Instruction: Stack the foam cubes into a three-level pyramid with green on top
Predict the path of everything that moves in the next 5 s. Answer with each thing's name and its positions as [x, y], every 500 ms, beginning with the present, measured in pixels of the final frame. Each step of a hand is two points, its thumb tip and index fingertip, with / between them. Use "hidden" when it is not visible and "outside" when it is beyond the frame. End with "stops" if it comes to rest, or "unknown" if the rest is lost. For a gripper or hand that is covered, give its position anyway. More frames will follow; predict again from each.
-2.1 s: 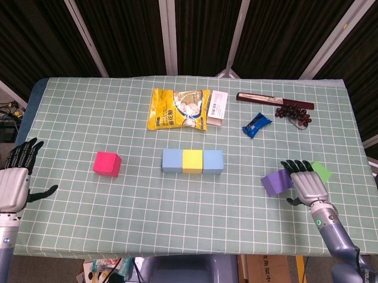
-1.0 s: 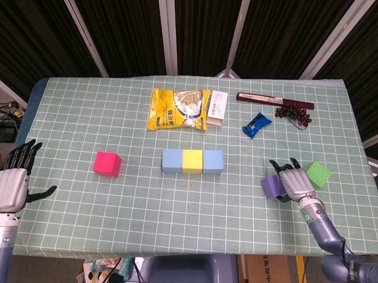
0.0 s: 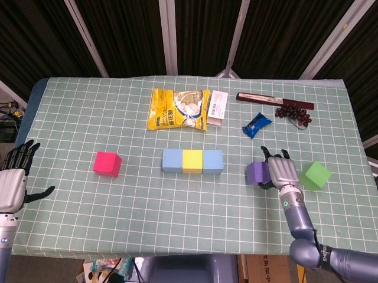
purple foam cube: [259, 173] [260, 170] [246, 164] [228, 160] [218, 157] [213, 157] [208, 157] [207, 156] stops
right robot hand: [259, 184]/[262, 147] [259, 180]/[264, 144] [245, 175]/[248, 136] [228, 172]/[228, 131] [215, 169]/[220, 129] [209, 169]/[216, 129] [205, 169]/[211, 129] [203, 168]/[209, 128] [203, 167]/[209, 128] [201, 168]/[207, 129] [200, 168]/[206, 130]

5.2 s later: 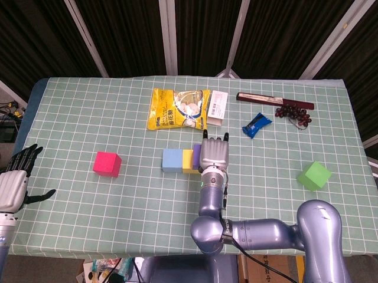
left robot hand: [55, 190]/[42, 147] [56, 191]/[43, 148] [56, 191]/[44, 148] [56, 191]/[43, 148] [56, 191]/[43, 148] [55, 191]/[43, 148] [54, 191]/[42, 148] [55, 191]/[44, 148] [55, 190]/[44, 148] [58, 186]/[49, 144] [71, 177]/[67, 136]
right robot hand: [200, 169]/[205, 130] [200, 167]/[206, 129] [200, 168]/[206, 129] [200, 168]/[206, 130] [200, 169]/[204, 131] [200, 171]/[204, 133] [207, 177]/[209, 137] [251, 172]/[257, 130] [286, 184]/[295, 142] [302, 195]/[312, 153] [301, 194]/[312, 151]

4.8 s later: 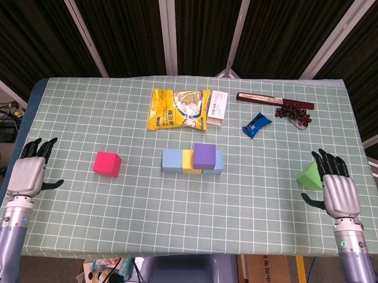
red foam cube: [108, 164] [108, 164] [108, 164] [108, 164] [107, 165] [114, 162] [130, 152] [153, 150] [166, 153] [171, 152] [174, 153]
left robot hand: [63, 181]/[57, 139] [83, 172]/[83, 131] [95, 174]/[98, 136] [102, 177]/[112, 141] [105, 177]/[117, 143] [111, 172]/[122, 138] [127, 164]/[138, 125] [150, 161]/[162, 122] [164, 164]/[180, 126] [169, 163]/[185, 124] [173, 164]/[189, 126]
right robot hand: [302, 194]/[312, 152] [301, 193]/[312, 151] [300, 194]/[311, 151] [298, 194]/[309, 152] [298, 195]/[308, 153] [296, 197]/[306, 155] [294, 198]/[304, 156] stops

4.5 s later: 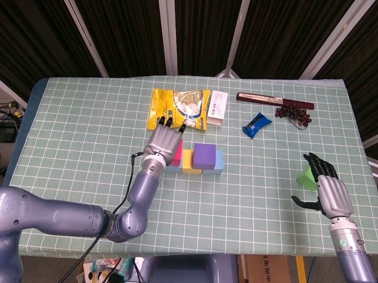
red foam cube: [171, 152] [174, 153] [178, 153] [180, 154] [183, 154] stops
left robot hand: [169, 163]/[185, 124] [173, 164]/[189, 126] [176, 165]/[192, 128] [179, 165]/[194, 129] [181, 165]/[196, 129] stops

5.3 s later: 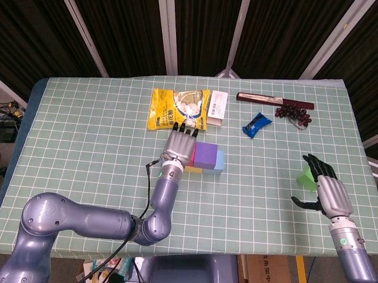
left robot hand: [181, 167]/[197, 129] [177, 166]/[193, 125] [147, 162]/[157, 126] [132, 176]/[140, 145] [128, 184]/[137, 146] [102, 190]/[103, 148] [71, 203]/[65, 161] [62, 200]/[54, 157] [64, 195]/[58, 152] stops
right robot hand: [292, 198]/[303, 156] [292, 198]/[303, 156] [291, 198]/[302, 156] [290, 199]/[300, 157] [289, 200]/[298, 158] [287, 204]/[295, 161] [284, 209]/[288, 167] [288, 205]/[294, 163] [289, 190]/[298, 151] [296, 184]/[305, 148] [306, 185]/[317, 150]

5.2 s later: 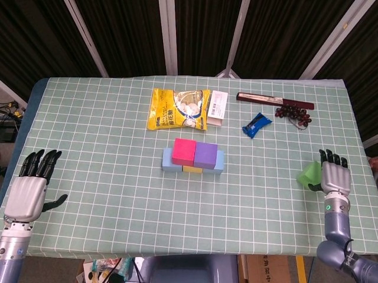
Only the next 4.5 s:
green foam cube: [314, 176] [314, 176] [303, 176] [280, 177] [267, 175] [268, 175] [269, 174] [269, 174] [270, 173] [269, 165]
right robot hand: [309, 185]/[320, 150] [311, 186]/[324, 152] [302, 187]/[312, 151] [281, 188]/[284, 150] [269, 186]/[266, 148] [270, 187]/[266, 151] [269, 187]/[268, 151] [266, 185]/[272, 149] [267, 182]/[274, 149] [267, 175]/[275, 140]

